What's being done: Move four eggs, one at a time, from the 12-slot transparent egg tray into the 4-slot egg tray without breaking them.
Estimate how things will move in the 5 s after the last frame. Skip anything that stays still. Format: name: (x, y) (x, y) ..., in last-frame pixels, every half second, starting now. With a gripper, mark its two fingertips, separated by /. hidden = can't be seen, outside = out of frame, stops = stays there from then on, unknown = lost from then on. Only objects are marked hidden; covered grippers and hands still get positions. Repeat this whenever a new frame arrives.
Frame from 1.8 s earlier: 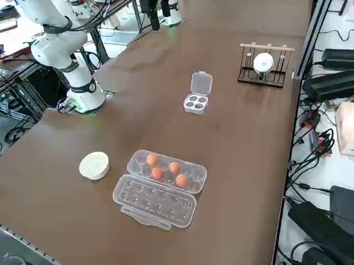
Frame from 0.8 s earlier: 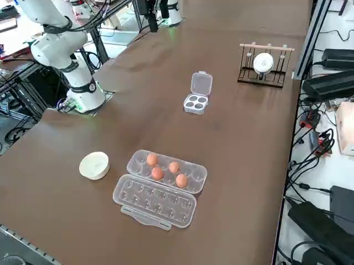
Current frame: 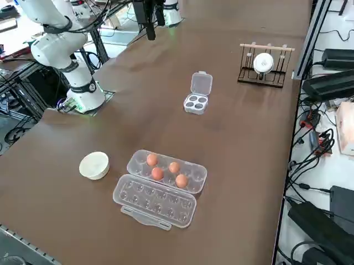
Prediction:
gripper: (152, 39)/(162, 25) (149, 66)/(152, 50) (155, 107)/(147, 93) (165, 136)/(151, 124) (166, 154)/(151, 143) (161, 160)/(147, 148) (158, 162)/(145, 150) (157, 165)/(142, 154) stops

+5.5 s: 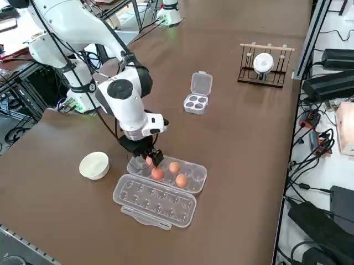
brown egg: (152, 160) (152, 160) (151, 159) (152, 154) (156, 139) (167, 118) (180, 95) (189, 87) (193, 87) (195, 90) (197, 94)
gripper: (157, 165)/(146, 158) (157, 165)/(147, 158) (157, 165)/(147, 158) (156, 160)/(146, 153) (158, 146)/(150, 138) (169, 120)/(162, 111) (183, 99)/(179, 90) (191, 88)/(189, 80) (196, 90)/(196, 82) (199, 93)/(198, 86) (198, 97)/(198, 90)

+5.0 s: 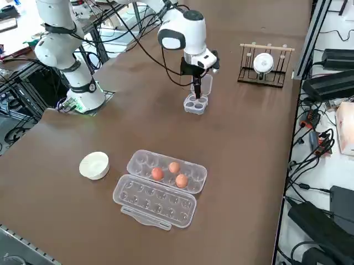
gripper: (198, 97)/(198, 90) (196, 98)/(196, 91) (195, 98)/(195, 91) (196, 99)/(196, 86) (196, 97)/(197, 83) (187, 108)/(185, 92) (181, 129)/(172, 113) (177, 152)/(162, 139) (179, 160)/(162, 150) (184, 166)/(165, 157) (185, 170)/(167, 161)

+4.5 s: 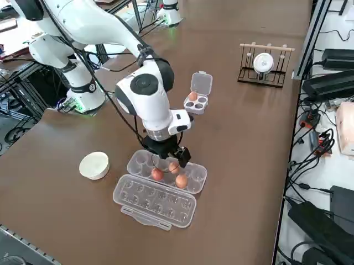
brown egg: (174, 167) (174, 167) (174, 167) (174, 167) (174, 167) (174, 167) (174, 167) (173, 161) (174, 145) (176, 121) (187, 109)
gripper: (184, 166)/(165, 157) (185, 170)/(167, 161) (184, 169)/(166, 160) (183, 169)/(166, 161) (182, 170)/(166, 162) (181, 170)/(169, 164) (181, 170)/(169, 164) (181, 165)/(170, 159) (178, 149)/(168, 141) (182, 125)/(174, 115) (187, 110)/(184, 100)

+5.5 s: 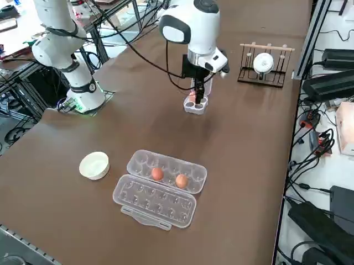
brown egg: (197, 98) (201, 96) (205, 93) (204, 96) (203, 97) (203, 98) (203, 98) (202, 98) (202, 98) hidden hidden
gripper: (198, 102)/(197, 92) (203, 99)/(204, 90) (206, 96)/(207, 89) (205, 99)/(207, 91) (204, 100)/(206, 92) (204, 100)/(206, 92) (203, 101)/(207, 88) (205, 104)/(208, 91) (202, 114)/(202, 99) (194, 133)/(185, 118) (191, 147)/(176, 133)

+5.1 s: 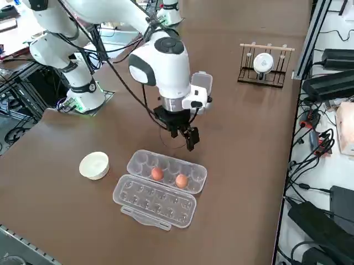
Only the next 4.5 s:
gripper: (190, 150)/(174, 137) (190, 165)/(171, 154) (194, 169)/(173, 159) (195, 175)/(174, 165) (191, 179)/(171, 169) (189, 182)/(169, 172) (190, 185)/(170, 176) (189, 185)/(170, 177) (189, 185)/(172, 178) (187, 186)/(175, 180)

